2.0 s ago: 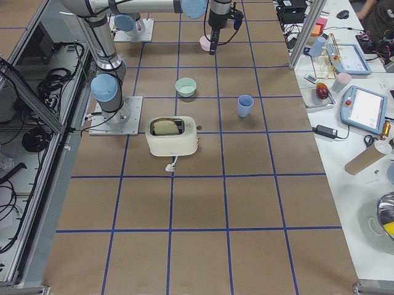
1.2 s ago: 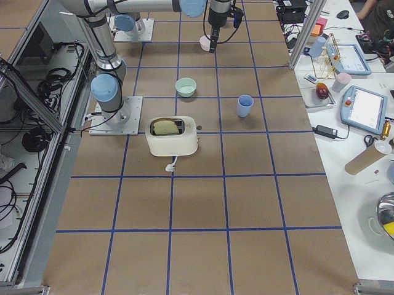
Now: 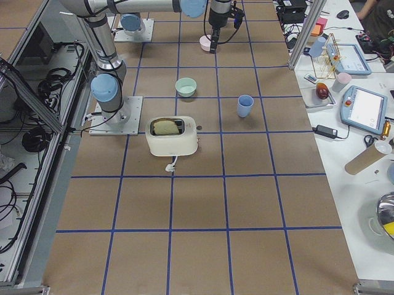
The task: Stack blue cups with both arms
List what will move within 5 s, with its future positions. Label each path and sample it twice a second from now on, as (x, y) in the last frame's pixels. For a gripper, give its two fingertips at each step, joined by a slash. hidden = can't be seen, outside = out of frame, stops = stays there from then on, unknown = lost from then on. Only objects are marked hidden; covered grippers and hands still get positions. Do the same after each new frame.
blue cup: (245, 106) (245, 106) (245, 106) (245, 106) (245, 106) (245, 106) (245, 104) (244, 101) (242, 95) (234, 73) (226, 50)
blue cup: hidden hidden hidden (222, 15) (223, 29) (224, 43) (222, 52) (216, 56) (211, 59) stops
right gripper: (212, 53)/(214, 47) (218, 58)/(219, 51) (236, 75)/(236, 68) (253, 94)/(253, 86) (251, 102)/(252, 95) (250, 110)/(251, 105) (249, 112)/(250, 107) (248, 107)/(249, 103) (245, 98)/(246, 95) (236, 75)/(237, 72) (227, 52)/(228, 48)
left gripper: outside outside outside (222, 16)/(223, 13) (223, 30)/(224, 26) (224, 44)/(224, 40) (222, 51)/(223, 47) (219, 51)/(220, 46) (216, 51)/(217, 45) outside outside

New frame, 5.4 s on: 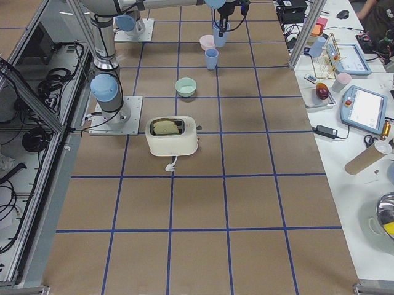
blue cup: (220, 34) (217, 36) (215, 39) (214, 42) (213, 46) (212, 49) (212, 52) stops
right gripper: (221, 36)/(222, 32) (217, 37)/(217, 34) (214, 40)/(215, 36) (213, 43)/(214, 40) (212, 47)/(213, 43) (213, 48)/(214, 43) (215, 47)/(215, 42) (214, 51)/(215, 45) (212, 57)/(213, 50) (209, 58)/(210, 51) (207, 59)/(209, 52)

